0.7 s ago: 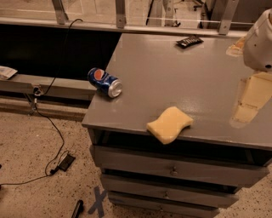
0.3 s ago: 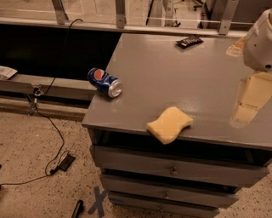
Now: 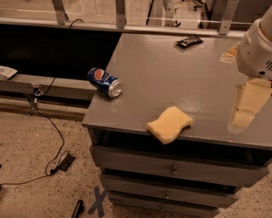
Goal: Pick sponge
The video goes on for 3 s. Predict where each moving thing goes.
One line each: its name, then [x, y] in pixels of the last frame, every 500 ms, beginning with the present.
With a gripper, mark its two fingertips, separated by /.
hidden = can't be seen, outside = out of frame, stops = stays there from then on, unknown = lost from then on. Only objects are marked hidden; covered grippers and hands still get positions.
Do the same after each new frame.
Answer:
yellow sponge: [170, 125] [170, 125] [170, 125] [170, 125] [169, 124] [167, 121] [166, 116]
robot gripper: [221, 59]/[234, 131] [198, 72]/[219, 139] [182, 80]/[207, 143] [168, 86]/[197, 145] [162, 98]/[184, 142] [160, 107]/[175, 136] [161, 103]/[174, 130]

